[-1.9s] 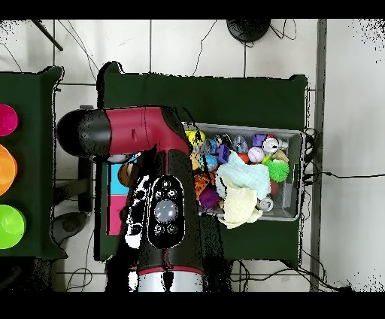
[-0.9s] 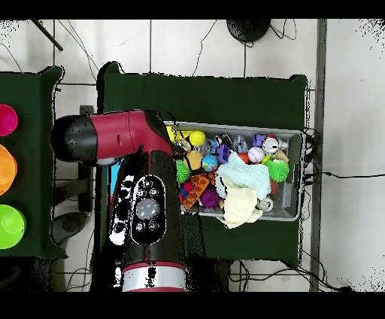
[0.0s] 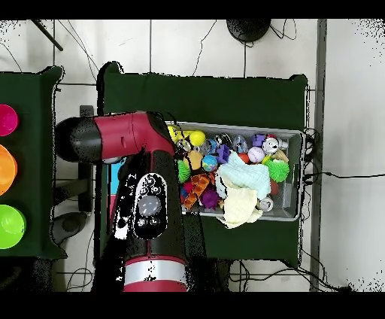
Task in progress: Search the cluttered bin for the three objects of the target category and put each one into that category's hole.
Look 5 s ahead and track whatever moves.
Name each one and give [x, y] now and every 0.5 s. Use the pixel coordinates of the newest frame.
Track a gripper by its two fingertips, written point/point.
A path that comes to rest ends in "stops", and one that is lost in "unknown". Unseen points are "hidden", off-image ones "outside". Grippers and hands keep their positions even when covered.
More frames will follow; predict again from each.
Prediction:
colorful crumpled wrapper: hidden hidden hidden hidden [122, 140] [125, 136] [130, 132] stops
gripper: [129, 133]/[129, 133] [132, 140]/[132, 140] [133, 146]/[133, 146] [129, 146]/[129, 146] [124, 146]/[124, 146] [125, 137]/[125, 137] [126, 131]/[126, 131] [126, 130]/[126, 130] [134, 130]/[134, 130] stops

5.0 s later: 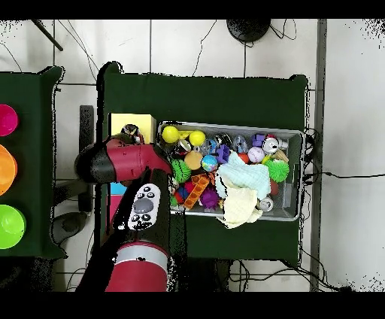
gripper: [135, 132]/[135, 132] [132, 128]/[132, 128] [132, 128]/[132, 128] [132, 128]/[132, 128] [132, 130]/[132, 130] [133, 133]/[133, 133] [133, 135]/[133, 135] [133, 137]/[133, 137] [133, 138]/[133, 138] [132, 139]/[132, 139] [130, 139]/[130, 139]

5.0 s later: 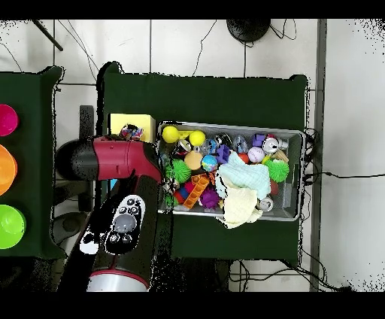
gripper: [130, 139]/[130, 139] [130, 139]/[130, 139] [132, 142]/[132, 142] [138, 145]/[138, 145] [139, 144]/[139, 144] [139, 145]/[139, 145] [139, 146]/[139, 146] [140, 146]/[140, 146] [139, 146]/[139, 146] [134, 149]/[134, 149] [132, 150]/[132, 150]

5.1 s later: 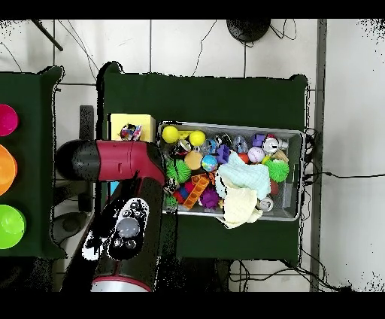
gripper: [132, 150]/[132, 150] [131, 147]/[131, 147] [126, 137]/[126, 137] [126, 133]/[126, 133] [130, 130]/[130, 130] [133, 133]/[133, 133] [133, 131]/[133, 131] [133, 131]/[133, 131] [129, 137]/[129, 137] [117, 149]/[117, 149] [118, 138]/[118, 138]

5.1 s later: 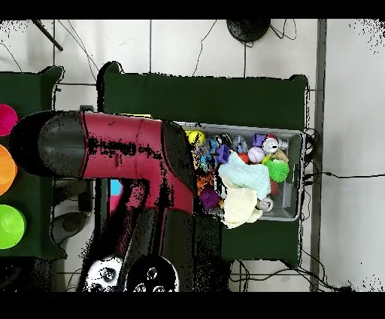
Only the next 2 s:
gripper: [128, 132]/[128, 132] [190, 123]/[190, 123] [212, 133]/[227, 139] [202, 138]/[220, 144] [201, 132]/[219, 138]

